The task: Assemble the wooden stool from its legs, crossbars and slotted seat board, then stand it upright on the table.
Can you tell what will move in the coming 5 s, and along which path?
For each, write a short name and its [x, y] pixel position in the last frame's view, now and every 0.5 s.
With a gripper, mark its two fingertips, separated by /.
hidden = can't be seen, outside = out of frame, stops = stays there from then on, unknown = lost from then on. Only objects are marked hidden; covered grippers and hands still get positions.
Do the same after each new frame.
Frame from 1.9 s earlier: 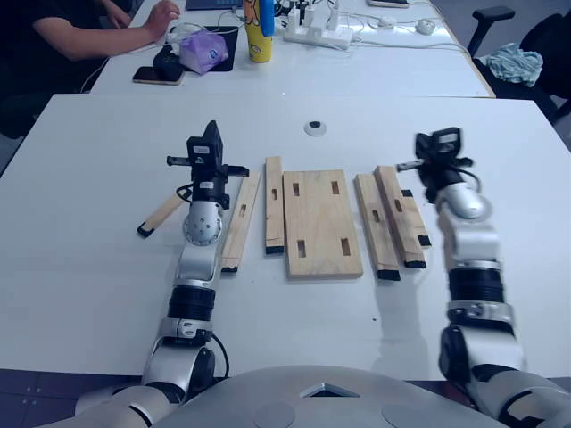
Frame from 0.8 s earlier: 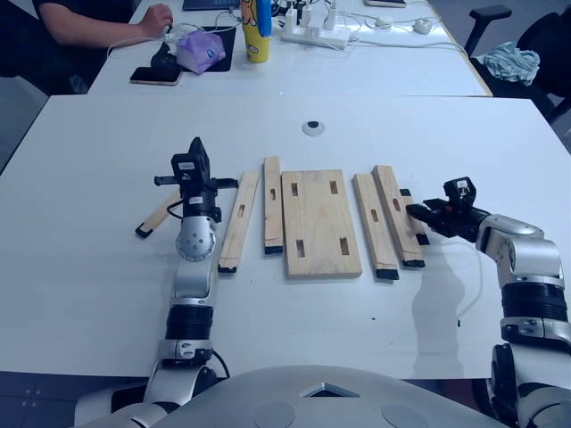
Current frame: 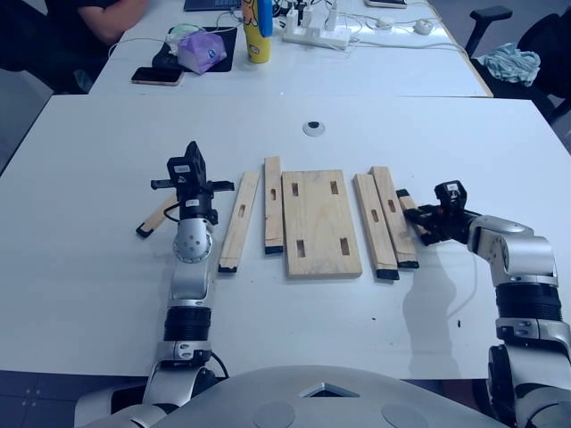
short wooden crossbar with black ends: [413, 216] [372, 156] [335, 157] [313, 170] [293, 167] [263, 165] [246, 169] [249, 171] [253, 174] stops
slotted wooden stool leg: [274, 205] [274, 205] [274, 205] [274, 205] [274, 205] [274, 205] [274, 205] [274, 205] [274, 205] [271, 206] [261, 208]
left gripper: [192, 142]/[195, 142] [240, 129]/[255, 126] [282, 139]/[295, 138] [306, 150]/[316, 150] [280, 138]/[290, 138] [244, 132]/[253, 131] [227, 140]/[235, 140] [232, 144]/[240, 143] [238, 148]/[245, 147] [246, 148]/[252, 147] [250, 150]/[256, 151]
right gripper: [403, 213]/[418, 207] [360, 155]/[377, 148] [324, 161]/[339, 152] [304, 177]/[317, 167] [309, 191]/[321, 180] [317, 198]/[328, 188] [319, 194]/[331, 185] [314, 195]/[327, 186] [310, 197]/[322, 188] [311, 196]/[323, 187] [316, 200]/[329, 191]

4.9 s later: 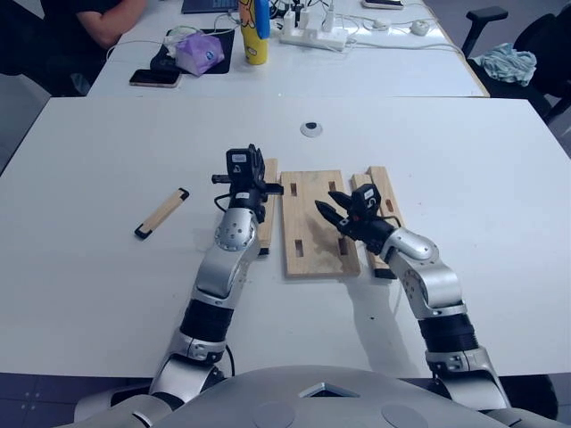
short wooden crossbar with black ends: [256, 174] [243, 183] [242, 183] [243, 183] [244, 183] [244, 183] [246, 182] stops
slotted wooden stool leg: [265, 207] [245, 212] stops
slotted wooden stool leg: [239, 221] [225, 221] stops
left gripper: [252, 147]/[259, 148] [241, 160]/[247, 160] [230, 159]/[243, 161] [224, 124]/[241, 126] [244, 88]/[253, 88] [263, 99]/[268, 98] [263, 116]/[267, 115] [261, 119]/[266, 119] [254, 129]/[262, 129] [228, 175]/[246, 179] [216, 209]/[243, 214]

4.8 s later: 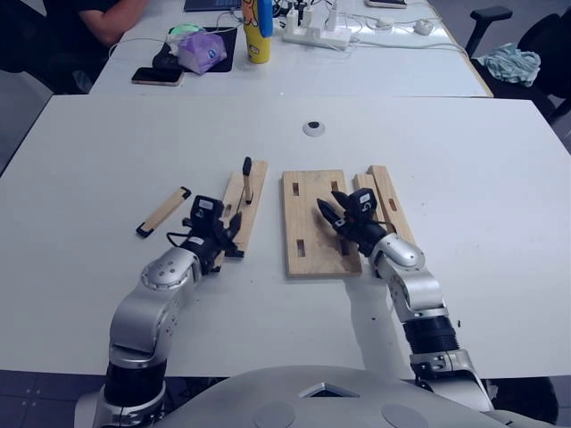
short wooden crossbar with black ends: [248, 180] [249, 180] [249, 181] [250, 181] [252, 179] [253, 177] [254, 177] [255, 177] [257, 175] [256, 174] [249, 151]
slotted wooden stool leg: [247, 209] [248, 208] [248, 208] [249, 208] [252, 205] [255, 203] [255, 203] [255, 203] [259, 201] [259, 199] [259, 173]
slotted wooden stool leg: [225, 221] [225, 221] [226, 220] [226, 219] [223, 216] [220, 214] [217, 212] [215, 211] stops
left gripper: [215, 207]/[241, 212] [219, 213]/[246, 218] [222, 219]/[251, 224] [226, 225]/[255, 230] [227, 224]/[254, 229] [228, 223]/[253, 228] [228, 221]/[252, 228] [227, 219]/[250, 227] [229, 212]/[255, 221] [236, 206]/[259, 215] [237, 184]/[259, 193]
right gripper: [317, 198]/[331, 191] [316, 198]/[330, 191] [315, 199]/[329, 191] [314, 199]/[328, 192] [314, 198]/[328, 192] [314, 197]/[329, 191] [312, 184]/[332, 183] [311, 170]/[336, 174] [305, 174]/[333, 176] [304, 174]/[332, 176] [314, 154]/[335, 161]

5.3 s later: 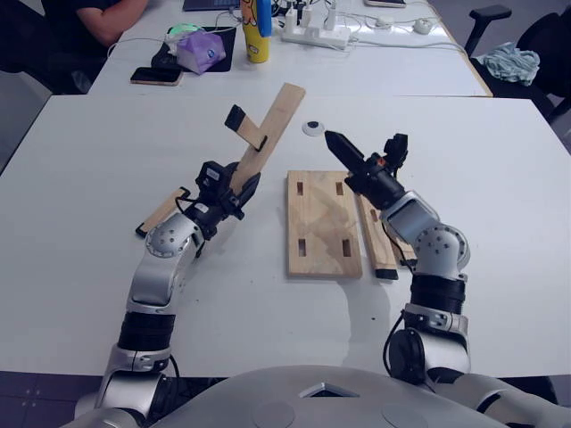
short wooden crossbar with black ends: [245, 128] [285, 152] [283, 155] [292, 153] [340, 131] [361, 104] [353, 107] [347, 126] [340, 144] [330, 152] [309, 174]
slotted wooden stool leg: [262, 148] [303, 167] [302, 169] [312, 168] [357, 154] [377, 133] [368, 134] [371, 143] [374, 152] [371, 154] [355, 160]
slotted wooden seat board: [323, 224] [323, 224] [323, 224] [323, 224] [323, 224] [323, 224] [327, 216] [312, 204] [296, 193] [290, 188] [289, 188]
left gripper: [239, 162]/[260, 173] [275, 180]/[294, 196] [275, 184]/[294, 199] [272, 185]/[291, 202] [254, 185]/[280, 210] [331, 237]/[340, 274] [340, 237]/[342, 272] [320, 225]/[330, 256] [301, 213]/[318, 239] [293, 209]/[314, 234] [296, 212]/[318, 238]
right gripper: [325, 131]/[338, 144] [315, 125]/[327, 139] [317, 131]/[327, 140] [328, 131]/[339, 139] [380, 123]/[394, 128] [403, 102]/[419, 109] [393, 103]/[410, 109] [391, 109]/[408, 115] [388, 116]/[407, 121] [382, 116]/[401, 122] [359, 129]/[383, 136]

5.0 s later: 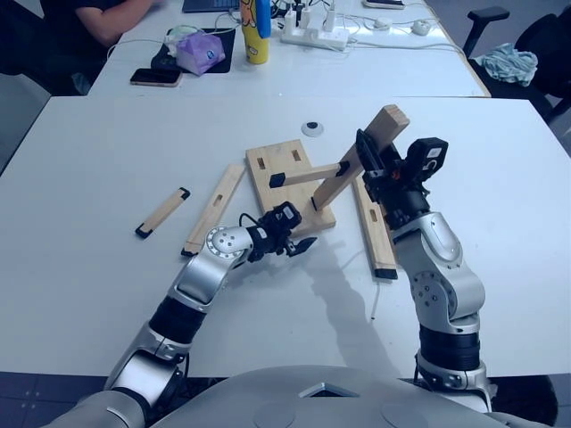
short wooden crossbar with black ends: [309, 174] [304, 174] [299, 174] stops
slotted wooden stool leg: [355, 160] [350, 159] [344, 157] stops
left gripper: [296, 212]/[318, 238] [294, 211]/[315, 236] [291, 209]/[312, 234] [290, 209]/[308, 227] [292, 209]/[302, 218] [294, 209]/[299, 213] [294, 209]/[298, 212] [294, 208]/[299, 212] [295, 208]/[300, 211] [292, 211]/[296, 213] [285, 222]/[289, 224]
right gripper: [359, 129]/[383, 136] [350, 129]/[375, 134] [342, 128]/[367, 133] [335, 130]/[362, 134] [331, 141]/[358, 141] [343, 124]/[366, 123] [362, 82]/[377, 81] [353, 65]/[366, 65] [345, 48]/[354, 48] [407, 47]/[417, 47] [377, 208]/[392, 204]

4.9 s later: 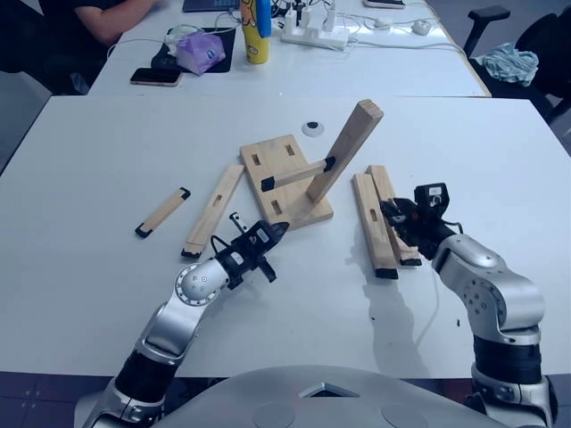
slotted wooden stool leg: [376, 226] [376, 226] [374, 224] [372, 222] [370, 220] [369, 218] [369, 218] [376, 199] [416, 108] [423, 51] [380, 124]
left gripper: [286, 222]/[290, 224] [280, 221]/[284, 223] [283, 214]/[286, 216] [285, 209]/[289, 211] [286, 212]/[290, 214] [287, 214]/[290, 216] [289, 217]/[292, 219] [290, 214]/[294, 217] [291, 198]/[298, 204] [311, 182]/[327, 195] [301, 161]/[317, 180]
right gripper: [380, 202]/[393, 198] [365, 233]/[387, 227] [366, 232]/[385, 227] [365, 232]/[383, 227] [355, 230]/[380, 223] [350, 225]/[378, 219] [353, 225]/[383, 219] [362, 216]/[389, 213] [400, 139]/[427, 141] [415, 70]/[435, 73] [406, 184]/[423, 170]

